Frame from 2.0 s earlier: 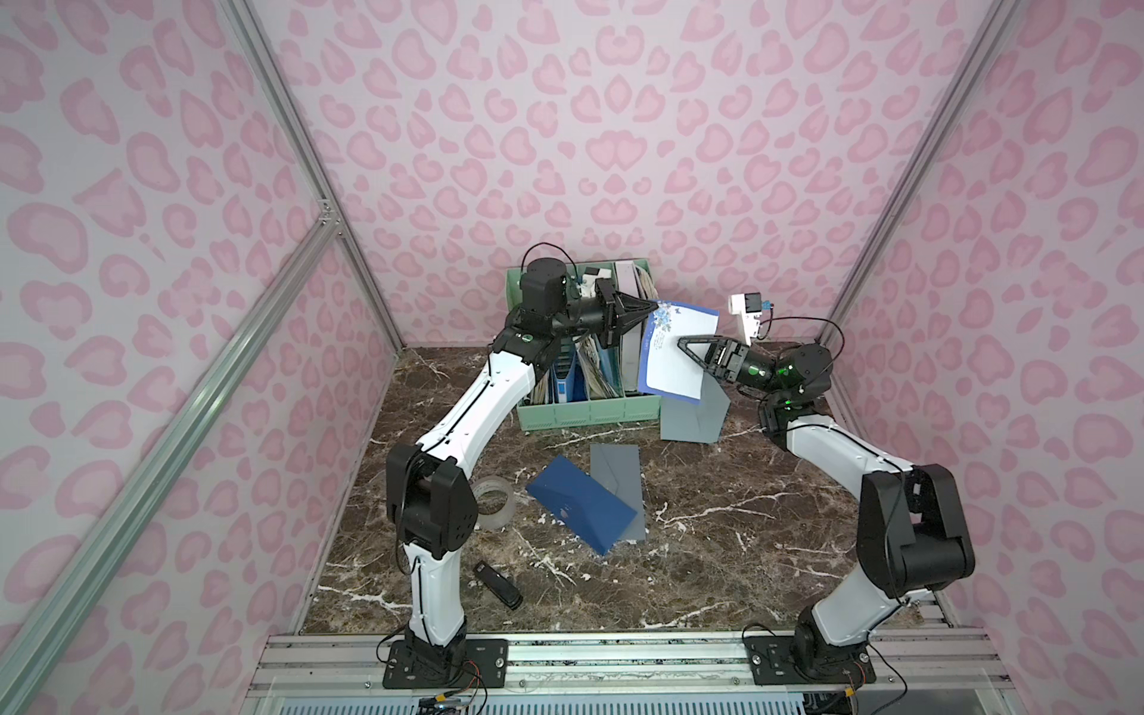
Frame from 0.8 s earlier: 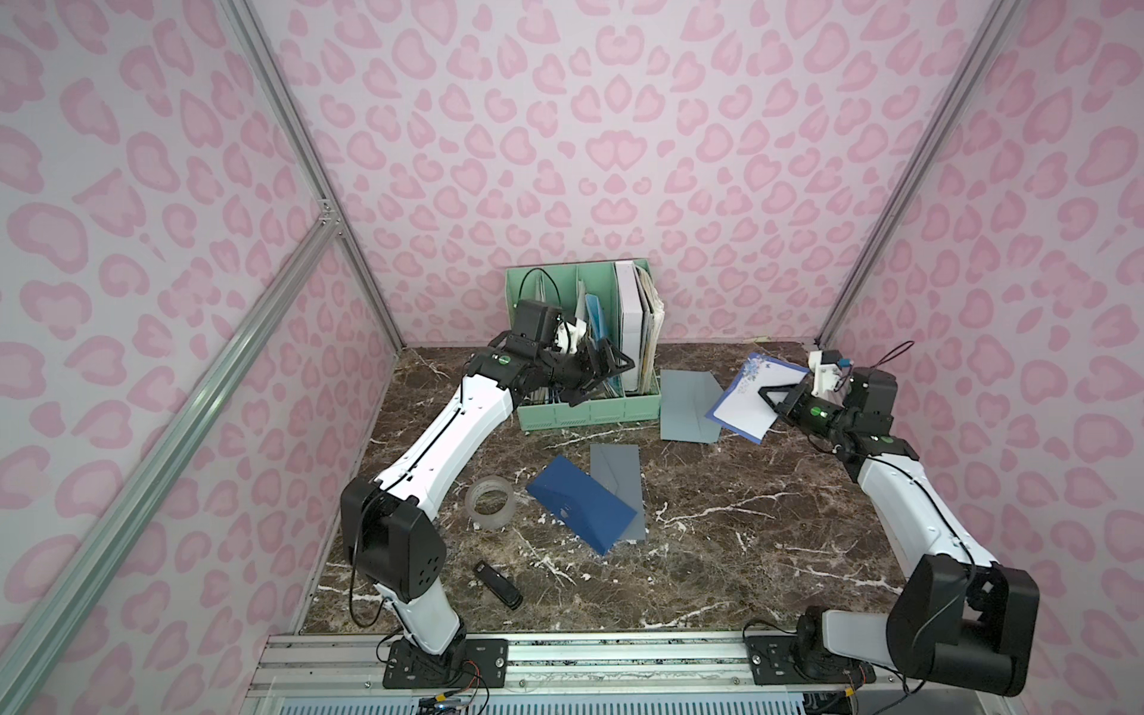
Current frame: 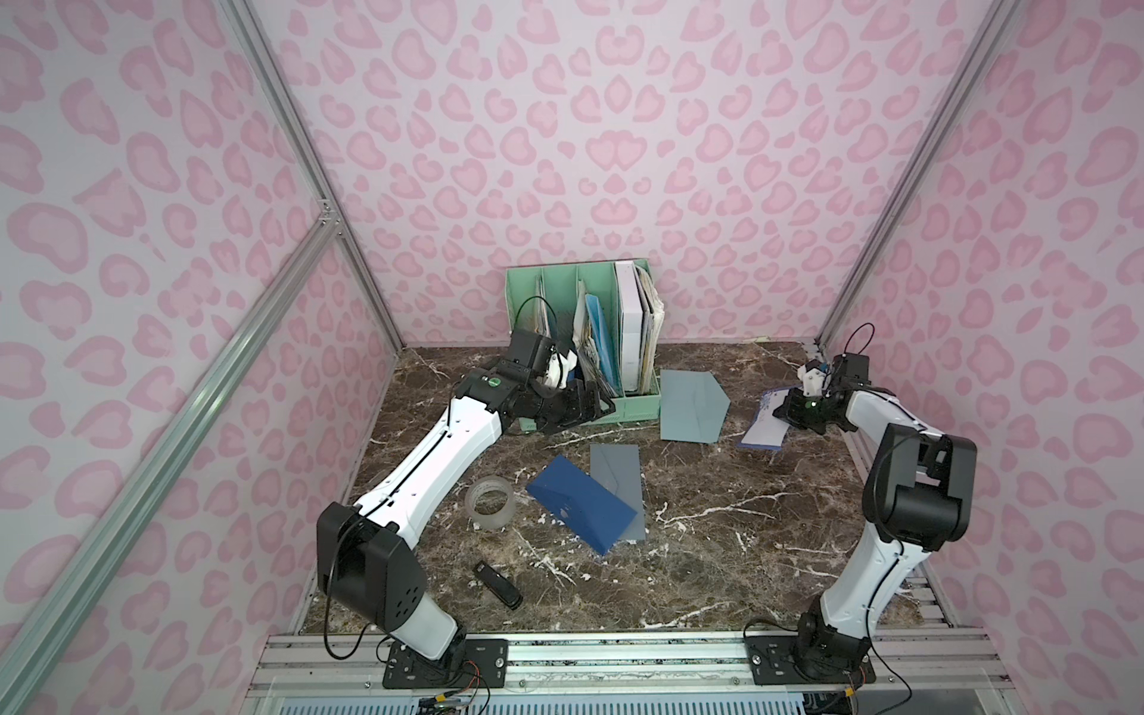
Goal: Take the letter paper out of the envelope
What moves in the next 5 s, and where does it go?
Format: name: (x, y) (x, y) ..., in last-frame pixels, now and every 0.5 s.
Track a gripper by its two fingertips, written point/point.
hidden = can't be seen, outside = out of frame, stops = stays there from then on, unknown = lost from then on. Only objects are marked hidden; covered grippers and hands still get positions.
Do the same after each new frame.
dark blue envelope: (581, 504) (581, 504) (581, 504) (581, 504) (581, 504) (581, 504) (581, 504) (581, 504) (581, 509) (585, 505) (601, 482)
robot's left gripper: (582, 421)/(615, 409) (580, 424)/(613, 412) (580, 427)/(613, 415) (577, 428)/(611, 417) (540, 452)/(574, 435) (541, 506)/(571, 482) (552, 509)/(576, 485) (550, 518)/(573, 495) (554, 515)/(569, 500) (555, 517)/(556, 515) (570, 458)/(571, 457)
robot's right gripper: (775, 412)/(775, 413) (770, 420)/(772, 421) (778, 410)/(798, 418) (770, 366)/(793, 370) (666, 392)/(682, 388) (627, 467)/(641, 458) (636, 477)/(650, 466) (634, 477)/(646, 468) (635, 476)/(647, 469) (638, 482)/(651, 475) (642, 443)/(659, 437)

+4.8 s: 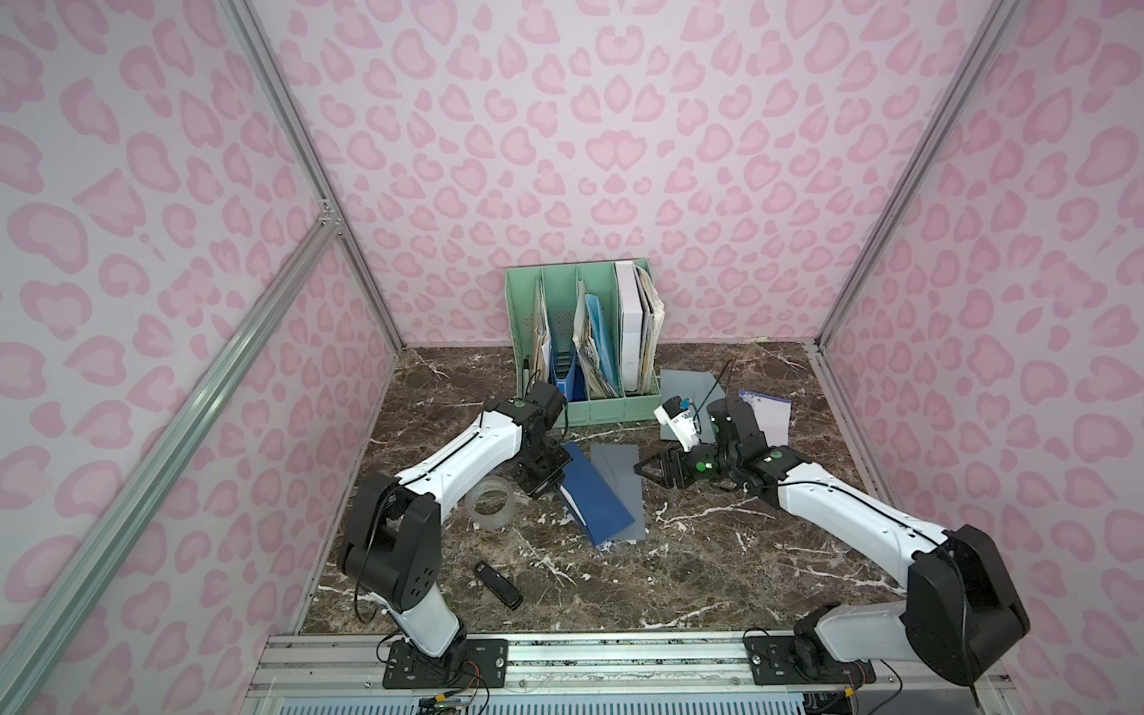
dark blue envelope: (594, 492) (613, 467) (633, 442) (652, 416) (654, 409) (656, 400) (656, 398) (649, 398) (626, 405) (608, 416) (609, 419)
cream letter paper: (590, 495) (610, 470) (630, 445) (651, 420) (654, 410) (656, 401) (656, 399) (650, 399) (626, 404) (607, 414) (607, 416)
robot's left gripper: (558, 490)/(559, 489) (600, 430)/(601, 429) (614, 421)/(615, 420) (604, 409)/(623, 391) (606, 389)/(612, 383) (618, 375)/(621, 370) (623, 369)/(625, 366) (624, 362)/(624, 361) (588, 380)/(589, 379) (573, 388)/(574, 388) (578, 386)/(578, 386)
robot's right gripper: (636, 469)/(649, 462) (644, 422)/(657, 419) (647, 417)/(649, 419) (659, 401)/(659, 401) (663, 391)/(663, 392) (669, 380)/(668, 381) (669, 378)/(668, 378) (684, 376)/(677, 383) (683, 374)/(696, 378) (584, 402)/(590, 398) (583, 419)/(589, 413)

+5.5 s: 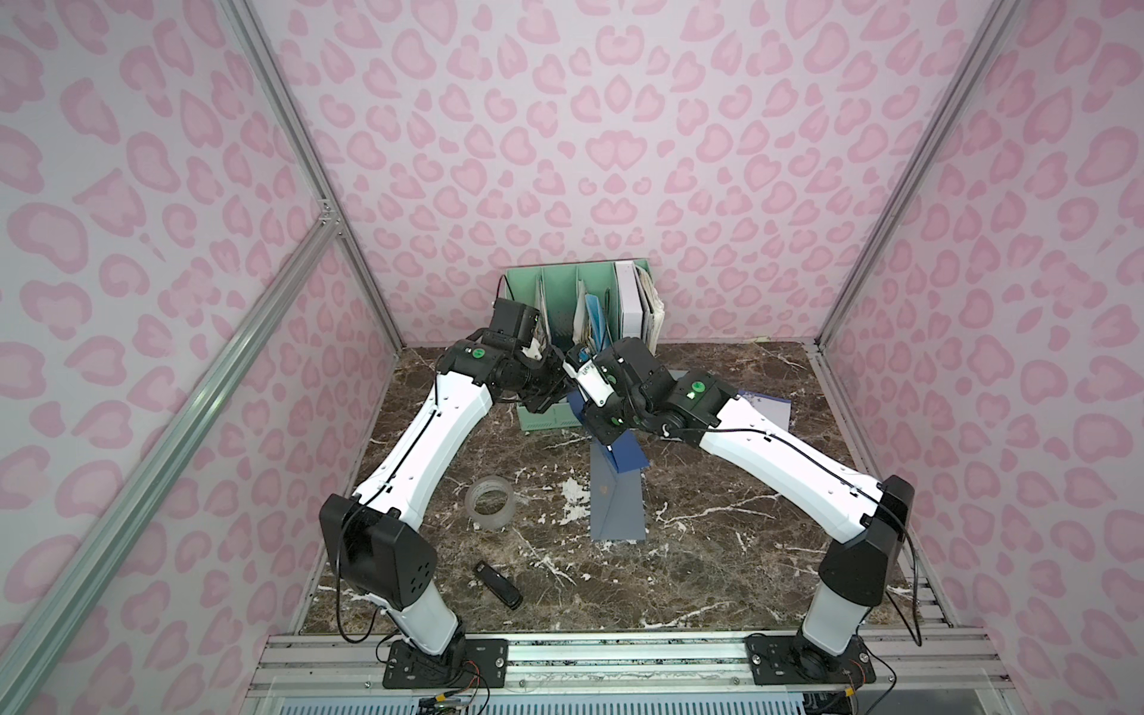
dark blue envelope: (606, 422) (606, 419) (612, 413) (618, 406) (617, 406) (613, 401) (618, 396) (619, 400) (604, 425) (579, 460) (552, 489)
cream letter paper: (606, 416) (606, 415) (610, 410) (615, 404) (613, 403) (610, 398) (613, 394) (618, 395) (628, 389) stops
robot's left gripper: (577, 387)/(578, 387) (575, 387)/(576, 386) (575, 389)/(575, 388) (579, 383)/(579, 383) (580, 383)/(581, 382) (583, 383)/(583, 383) (584, 381)/(584, 381) (583, 382)/(584, 382) (576, 388)/(577, 388) (540, 447)/(540, 446) (517, 463)/(518, 462)
robot's right gripper: (585, 414)/(593, 407) (584, 412)/(590, 407) (586, 416)/(594, 410) (618, 424)/(625, 419) (607, 418)/(616, 411) (608, 412)/(615, 407) (612, 405)/(613, 404) (610, 406)/(611, 406) (631, 393)/(632, 392) (658, 379)/(659, 379) (653, 384)/(653, 384)

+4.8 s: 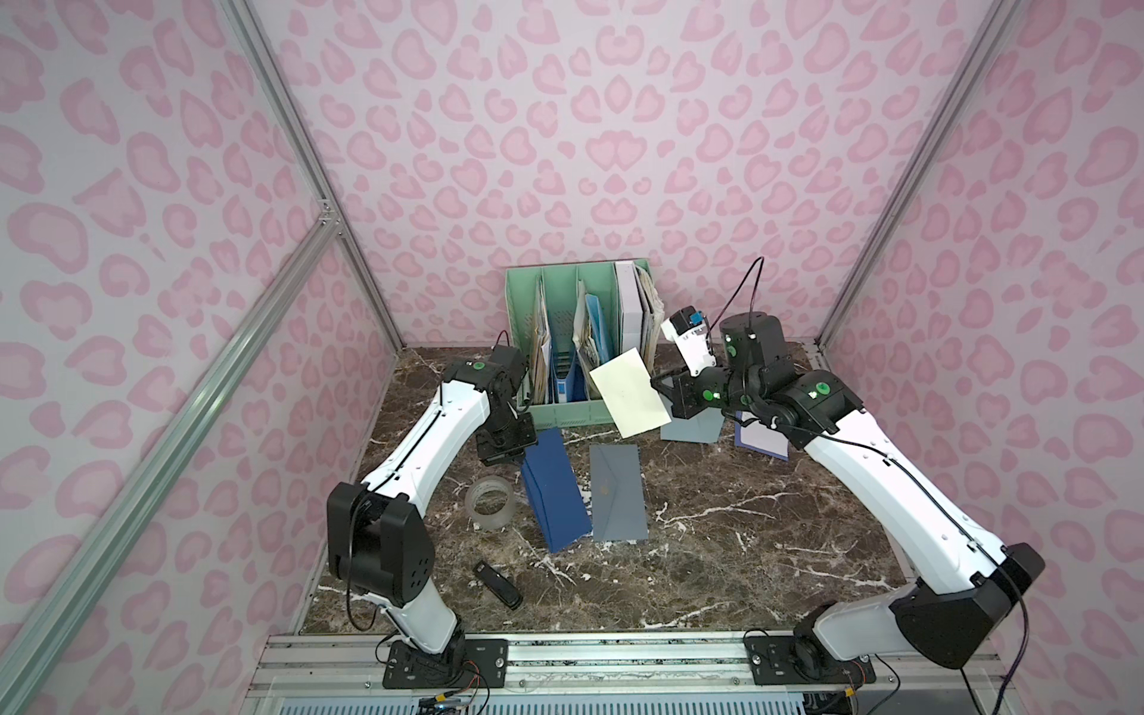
cream letter paper: (629, 393) (635, 397) (640, 395) (667, 355) (678, 320) (690, 299) (687, 301) (685, 304) (685, 309) (659, 351) (641, 351)
robot's left gripper: (521, 462)/(522, 462) (516, 459)/(517, 459) (504, 449)/(531, 447) (555, 399)/(574, 387) (623, 341)/(633, 324) (643, 318)/(647, 300) (664, 318)/(666, 303) (676, 314)/(677, 308) (676, 315)/(676, 314) (637, 354)/(638, 353) (617, 356)/(618, 356)
robot's right gripper: (652, 383)/(653, 382) (656, 387)/(657, 387) (664, 385)/(664, 385) (697, 348)/(697, 348) (712, 319)/(711, 319) (721, 301)/(721, 302) (719, 302)/(718, 302) (716, 306)/(716, 307) (714, 304)/(710, 314) (692, 315)/(719, 330) (673, 352)/(705, 360)

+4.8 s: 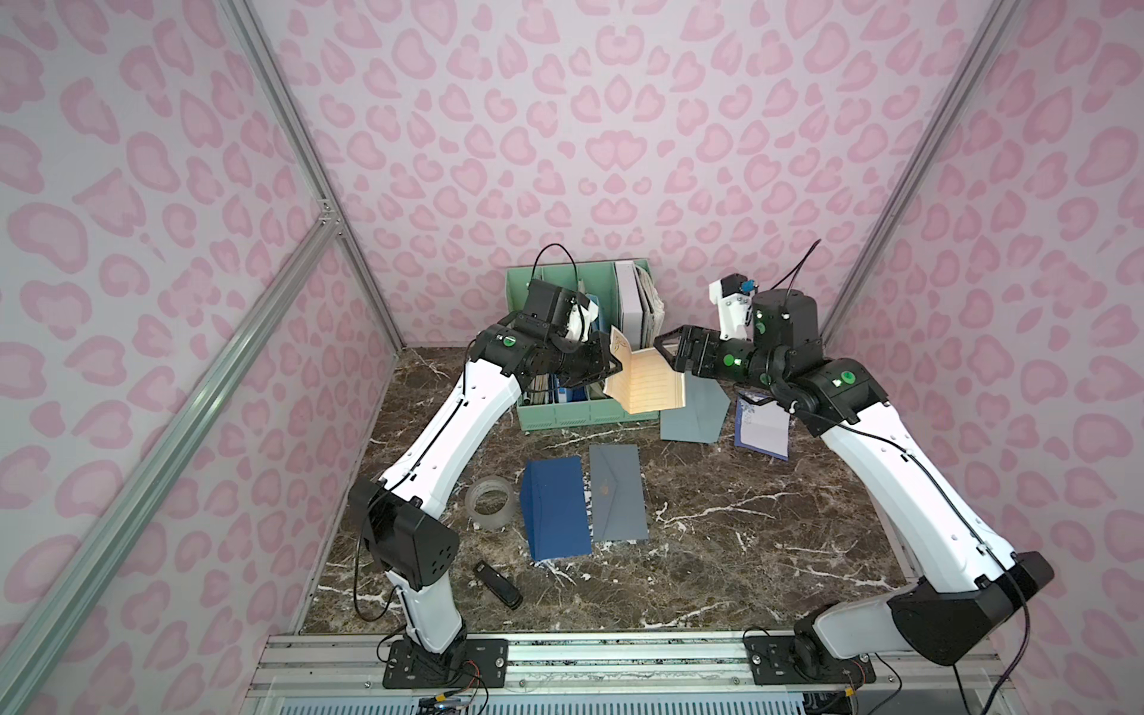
cream letter paper: (643, 377) (639, 322) (652, 299) (662, 290) (672, 290) (683, 315) (676, 366) (662, 394) (660, 384) (661, 375) (663, 372)
robot's left gripper: (621, 367)/(622, 367) (610, 322)/(611, 321) (626, 295)/(627, 294) (634, 296)/(634, 294) (640, 297)/(641, 296) (595, 338)/(609, 307) (594, 371)/(612, 352) (626, 389)/(641, 376) (630, 391)/(643, 380) (645, 376)/(649, 371) (650, 377)/(654, 372)
robot's right gripper: (658, 341)/(693, 347) (685, 346)/(709, 362) (672, 325)/(684, 345) (674, 300)/(678, 318) (693, 297)/(693, 298) (725, 282)/(725, 283) (696, 360)/(696, 360) (690, 377)/(690, 377) (687, 372)/(687, 373) (683, 365)/(683, 365) (688, 357)/(688, 357)

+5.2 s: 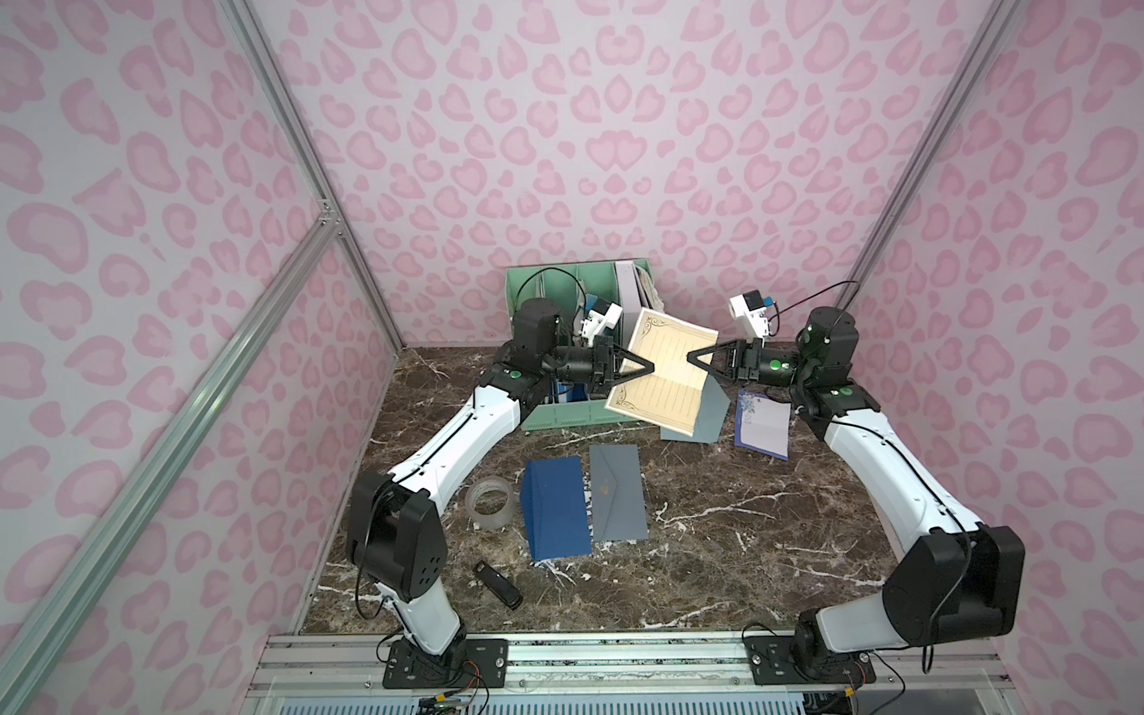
cream letter paper: (663, 372) (661, 368) (670, 371) (695, 424) (721, 476) (748, 497) (775, 497) (793, 492) stops
robot's left gripper: (653, 370)/(653, 368) (655, 359)/(655, 358) (660, 352)/(661, 351) (654, 364)/(665, 345) (603, 412)/(631, 393) (600, 424)/(629, 409) stops
robot's right gripper: (688, 357)/(688, 357) (694, 362)/(694, 372) (686, 368)/(683, 372) (701, 366)/(701, 366) (730, 473)/(731, 474) (762, 503)/(763, 504) (789, 505)/(794, 510) (809, 500)/(826, 510) (816, 503)/(846, 521) (805, 461)/(834, 474) (768, 457)/(777, 462)

